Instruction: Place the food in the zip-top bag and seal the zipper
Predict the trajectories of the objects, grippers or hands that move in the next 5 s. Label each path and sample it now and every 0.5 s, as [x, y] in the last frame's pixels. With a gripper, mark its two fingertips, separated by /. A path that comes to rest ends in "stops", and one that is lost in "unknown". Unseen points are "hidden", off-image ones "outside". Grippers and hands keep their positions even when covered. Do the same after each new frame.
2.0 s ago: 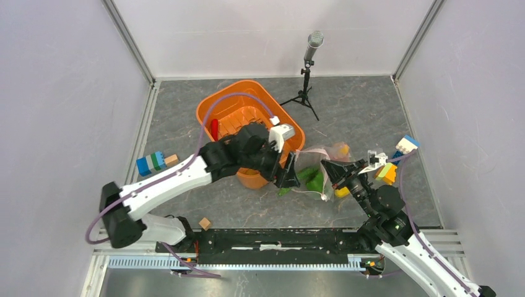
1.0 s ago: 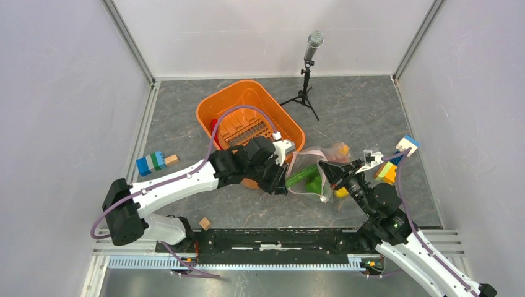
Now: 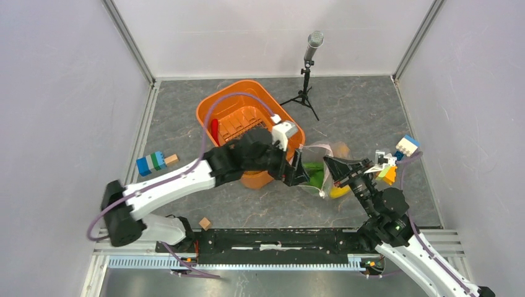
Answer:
clear zip-top bag: [323, 171] [311, 188] [304, 194] [300, 190] [288, 181] [279, 176] [277, 175] stops
long green toy vegetable: [308, 170] [299, 188] [294, 195] [290, 190] [279, 182] [273, 178] [272, 178] stops
broad green toy vegetable: [315, 178] [305, 199] [299, 208] [298, 203] [282, 196] [273, 191] [271, 191] [270, 191] stops
yellow toy fruit: [340, 190] [327, 207] [322, 213] [323, 205] [311, 202] [299, 203] [296, 204] stops
orange toy food: [340, 151] [314, 168] [303, 176] [301, 172] [304, 167] [306, 167] [305, 167] stops
robot's left gripper: [292, 168]/[309, 179] [269, 160]/[287, 172] [275, 164]/[287, 174] [278, 172]/[278, 172] [270, 157]/[270, 157] [264, 147]/[264, 147] [259, 145]/[259, 145] stops
robot's right gripper: [324, 156]/[324, 156] [317, 162]/[317, 162] [310, 175]/[310, 175] [307, 172]/[307, 172] [304, 176]/[313, 160] [301, 190]/[308, 174] [284, 212]/[289, 194] [268, 210]/[283, 191] [259, 205]/[278, 188] [263, 197]/[277, 186] [257, 200]/[277, 186]

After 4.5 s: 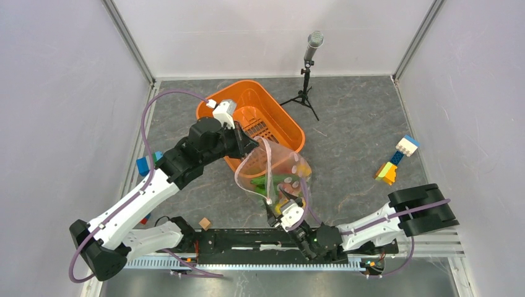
clear zip-top bag: [274, 174] [274, 174] [275, 174] [275, 173] [269, 181] [264, 193] [264, 194] [273, 196] stops
long green toy vegetable: [269, 180] [269, 180] [268, 180] [269, 176] [261, 181] [256, 192] [256, 194] [257, 189] [253, 190] [257, 192] [265, 196]
broad green toy vegetable: [267, 192] [267, 192] [267, 193] [270, 196] [269, 203] [269, 209] [270, 209] [269, 205] stops
yellow toy fruit: [292, 204] [294, 204] [296, 203] [292, 205] [292, 214] [295, 219] [301, 214] [301, 211] [302, 210] stops
orange toy food: [302, 169] [302, 169] [302, 169] [298, 170] [288, 175] [282, 179] [282, 178] hidden hidden hidden [280, 178]
robot's left gripper: [257, 143]/[257, 143] [257, 144]/[257, 144] [257, 144]/[257, 144] [254, 143]/[254, 143] [241, 149]/[241, 149] [222, 172]/[232, 171] [230, 149]/[244, 168] [279, 173]/[279, 202] [288, 183]/[288, 194] [286, 186]/[286, 186] [272, 184]/[272, 184]
robot's right gripper: [263, 197]/[277, 186] [257, 200]/[277, 186] [267, 192]/[270, 191] [276, 188]/[276, 188] [279, 192]/[279, 192] [281, 205]/[281, 205] [278, 195]/[278, 195] [278, 193]/[278, 193] [280, 191]/[280, 191] [280, 188]/[280, 188] [282, 186]/[282, 186]

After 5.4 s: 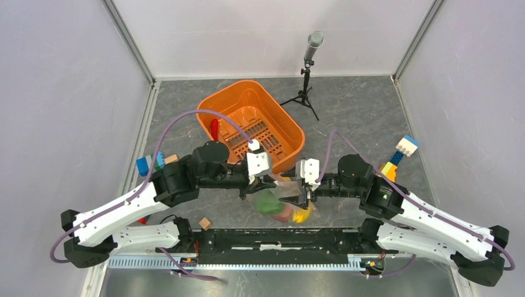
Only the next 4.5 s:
clear zip-top bag: [280, 198] [283, 197] [286, 190] [292, 180] [306, 166] [326, 142] [305, 164] [308, 167] stops
long green toy vegetable: [265, 195] [267, 194] [270, 187] [274, 179] [291, 164] [319, 134] [305, 159] [307, 162] stops
broad green toy vegetable: [269, 203] [272, 201] [282, 195] [293, 185] [306, 173] [332, 147] [304, 169] [305, 172] stops
yellow toy fruit: [303, 213] [304, 210] [312, 201] [322, 193] [329, 191] hidden [324, 187] [333, 183] stops
orange toy food: [282, 179] [280, 176] [283, 204] [283, 200] [290, 195] hidden [321, 149] stops
robot's left gripper: [276, 184]/[276, 184] [275, 183]/[275, 183] [255, 178]/[255, 178] [245, 173]/[245, 173] [234, 158]/[250, 182] [232, 157]/[250, 179] [231, 157]/[249, 177] [231, 157]/[249, 177] [232, 157]/[250, 178] [220, 148]/[242, 164]
robot's right gripper: [279, 198]/[281, 176] [278, 183]/[278, 183] [296, 167]/[296, 167] [319, 154]/[319, 154] [332, 145]/[332, 145] [349, 126]/[349, 126] [305, 183]/[306, 182] [296, 196]/[301, 185] [294, 203]/[300, 181] [316, 153]/[342, 141]

